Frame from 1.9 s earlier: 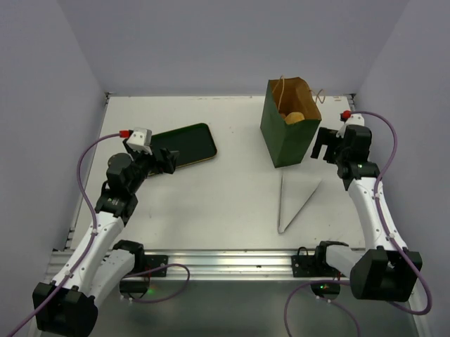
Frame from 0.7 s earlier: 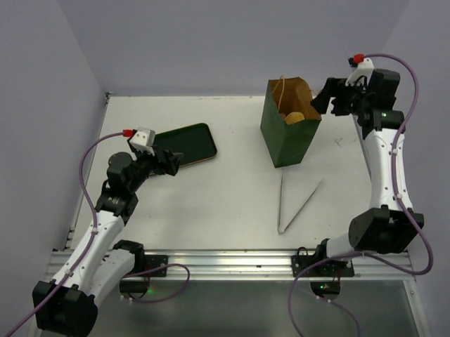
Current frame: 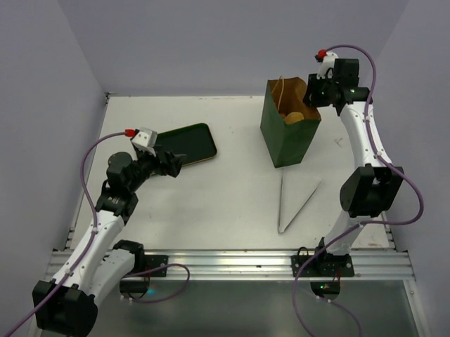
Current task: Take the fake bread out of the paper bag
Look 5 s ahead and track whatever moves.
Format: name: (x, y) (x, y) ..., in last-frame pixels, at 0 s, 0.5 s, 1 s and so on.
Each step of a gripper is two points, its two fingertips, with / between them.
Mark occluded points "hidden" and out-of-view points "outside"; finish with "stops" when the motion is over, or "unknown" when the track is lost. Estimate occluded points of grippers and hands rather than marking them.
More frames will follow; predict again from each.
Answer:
metal tongs: (292, 204) (292, 204) (292, 205) (293, 206) (296, 207) (297, 208) (301, 209) (300, 206) (267, 207) (243, 204) (240, 199)
ring-shaped fake bagel: (294, 121) (294, 121) (292, 124) (290, 126) (289, 126) stops
robot's left gripper: (163, 146)/(185, 155) (195, 157)/(212, 169) (270, 187)/(290, 201) (277, 203)/(297, 216) (278, 207)/(298, 220) (285, 209)/(306, 221) (287, 215)/(309, 225) (290, 214)/(304, 219) (255, 218)/(261, 221) (231, 214)/(240, 217) (230, 205)/(248, 210)
robot's right gripper: (305, 100)/(311, 99) (306, 101)/(307, 101) (304, 106)/(304, 106) (303, 107)/(304, 107) (303, 108)/(303, 108) stops

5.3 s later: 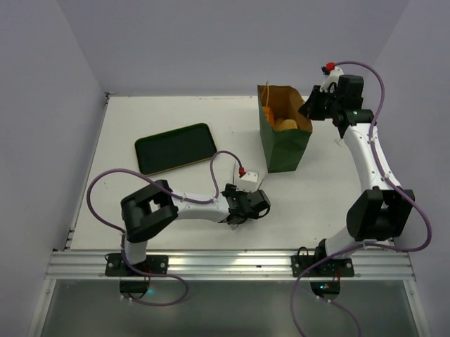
green paper bag: (285, 130) (284, 130) (285, 131) (285, 130) (304, 118) (302, 132) (297, 143) (296, 146) stops
metal tongs: (242, 197) (238, 196) (227, 195) (221, 191) (217, 178) (219, 174) (230, 185) (243, 187) (257, 178) (262, 172) (265, 170)
ring-shaped fake bagel: (287, 128) (287, 128) (288, 128) (288, 128) (310, 117) (300, 138) (292, 155) (293, 157) (293, 160) stops
long orange fake bread: (271, 126) (271, 126) (271, 126) (272, 126) (292, 120) (290, 132) (285, 142) (286, 143) stops
robot's left gripper: (232, 204)/(251, 208) (236, 205)/(237, 206) (225, 203)/(226, 203) (214, 197)/(222, 198) (212, 188)/(219, 189) (209, 179)/(215, 180) (222, 192)/(227, 193) (236, 197)/(242, 198) (252, 182)/(258, 182) (253, 175)/(260, 175) (255, 174)/(263, 175)
robot's right gripper: (300, 110)/(301, 110) (300, 110)/(301, 110) (301, 110)/(301, 110) (301, 110)/(302, 110) (313, 92)/(314, 91) (283, 133)/(283, 133) (287, 135)/(288, 134) (286, 141)/(287, 141) stops

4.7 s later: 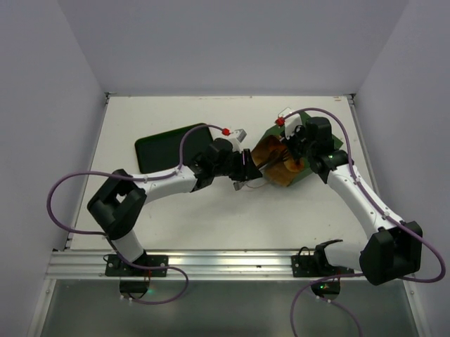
metal tongs: (264, 169) (265, 171) (261, 174) (247, 183) (220, 181) (193, 163) (183, 150) (181, 147) (180, 145) (176, 145) (184, 153)
ring-shaped fake bagel: (293, 161) (293, 161) (290, 160) (281, 164) (253, 156) (217, 139) (200, 131) (199, 128) (198, 128) (197, 133) (196, 136)
robot's left gripper: (253, 174)/(261, 174) (256, 175)/(264, 176) (261, 179)/(261, 179) (242, 190)/(243, 190) (219, 192)/(220, 192) (187, 161)/(189, 160) (182, 155)/(184, 154) (180, 155)/(183, 153) (175, 153)/(182, 149) (170, 155)/(178, 151) (176, 161)/(183, 160)

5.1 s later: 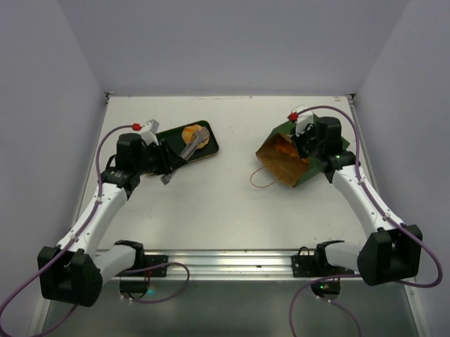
metal tongs: (186, 154) (238, 188) (265, 174) (267, 171) (271, 168) (273, 166) (272, 168) (266, 170) (259, 175) (253, 178) (258, 180)
long orange fake bread: (293, 150) (292, 151) (292, 152) (292, 152) (295, 151) (296, 151) (295, 151) (290, 151) (286, 153) stops
small pale fake bread: hidden hidden hidden hidden hidden hidden (300, 164) (300, 166) (296, 172) stops
robot's left gripper: (181, 164)/(187, 162) (229, 193)/(233, 193) (259, 181)/(264, 179) (262, 180)/(266, 174) (268, 177)/(272, 171) (271, 175)/(275, 169) (271, 174)/(273, 172) (264, 176)/(266, 174) (257, 180)/(259, 179) (251, 185)/(253, 183) (256, 185)/(258, 183)

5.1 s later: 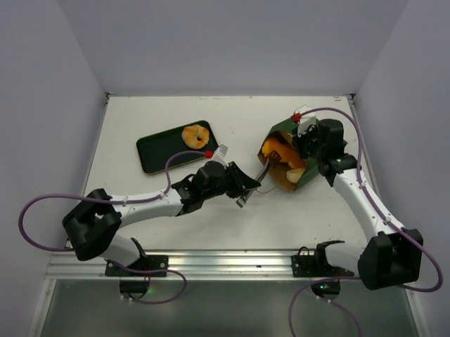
metal tongs: (258, 180) (259, 179) (254, 173) (241, 169) (229, 170) (196, 163) (169, 157) (155, 156) (151, 161) (153, 172) (154, 171)
long orange fake bread: (284, 153) (283, 150) (278, 143) (267, 138) (254, 139) (216, 128) (183, 123) (164, 119) (156, 129) (158, 140) (158, 142)
robot's left gripper: (257, 186)/(259, 184) (258, 186)/(260, 184) (253, 178)/(255, 177) (242, 176)/(244, 175) (230, 180)/(233, 179) (197, 172)/(199, 170) (167, 166)/(169, 163) (158, 163)/(159, 161) (154, 167)/(154, 164) (157, 179)/(157, 176) (156, 181)/(157, 173)

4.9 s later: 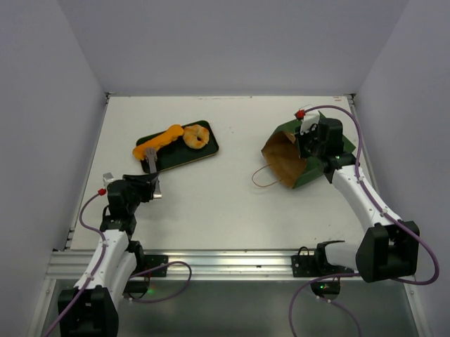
green paper bag: (308, 149) (308, 149) (307, 150) (305, 152) (296, 154) (291, 155) (291, 155) (291, 155) stops
metal tongs: (154, 173) (154, 166) (159, 168) (170, 164) (197, 182) (226, 195) (252, 188) (265, 168) (269, 164) (272, 164) (262, 174)
robot's left gripper: (157, 180)/(157, 173) (157, 178)/(157, 168) (160, 181)/(160, 171) (171, 173)/(172, 167) (196, 189)/(198, 186) (219, 211)/(222, 209) (252, 189)/(257, 187) (258, 177)/(265, 174) (261, 176)/(268, 172) (268, 173)/(271, 171) (260, 183)/(261, 183)
robot's right gripper: (295, 143)/(296, 143) (295, 143)/(296, 143) (295, 143)/(295, 143) (293, 144)/(294, 143) (288, 151)/(288, 151) (287, 154)/(287, 154) (286, 153)/(287, 153) (286, 152)/(286, 152) (285, 154)/(286, 153) (285, 153)/(286, 153) (289, 150)/(290, 149)

